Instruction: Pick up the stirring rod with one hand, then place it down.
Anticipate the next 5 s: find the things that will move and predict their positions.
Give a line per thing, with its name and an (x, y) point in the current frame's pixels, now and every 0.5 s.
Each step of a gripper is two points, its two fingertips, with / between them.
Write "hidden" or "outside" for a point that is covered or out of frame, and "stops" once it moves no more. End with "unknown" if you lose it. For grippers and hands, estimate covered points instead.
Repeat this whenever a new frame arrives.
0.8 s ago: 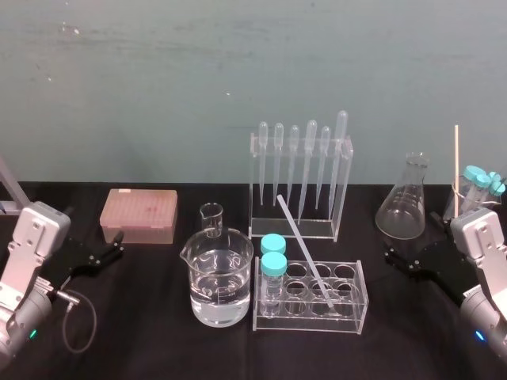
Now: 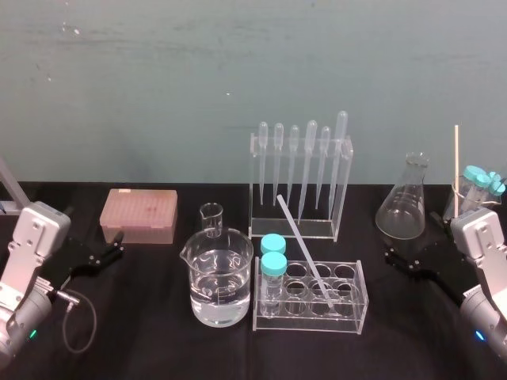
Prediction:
translucent white stirring rod: (305, 251) (305, 251) (305, 251) (305, 251) (305, 251) (305, 251) (305, 251) (305, 251) (309, 236) (315, 218) (330, 178)
robot's right gripper: (385, 237)/(428, 215) (385, 237)/(428, 215) (376, 224)/(418, 203) (297, 208)/(329, 186) (265, 219)/(297, 193) (257, 227)/(288, 202) (259, 224)/(285, 204) (268, 218)/(279, 209) (274, 216)/(277, 213) (290, 176)/(294, 173) (315, 134)/(319, 132)

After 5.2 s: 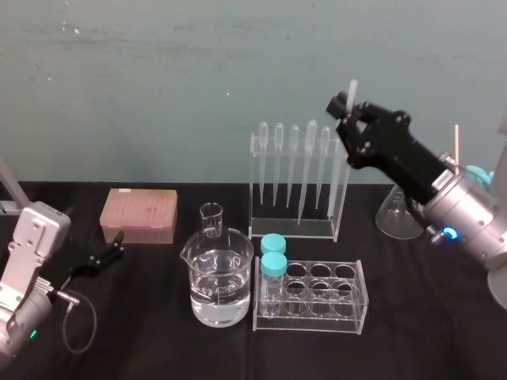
translucent white stirring rod: (342, 149) (354, 141) (355, 145) (356, 151) (356, 152) (354, 153) (346, 163) (337, 208) (325, 221) (322, 241) (322, 250)
robot's right gripper: (331, 99)/(335, 96) (342, 91)/(346, 89) (342, 95)/(346, 93) (344, 102)/(348, 99) (344, 103)/(348, 100) (341, 104)/(345, 101) (333, 117)/(337, 114) (322, 167)/(325, 164) (310, 176)/(313, 173) (306, 202)/(309, 199) (307, 212)/(310, 210)

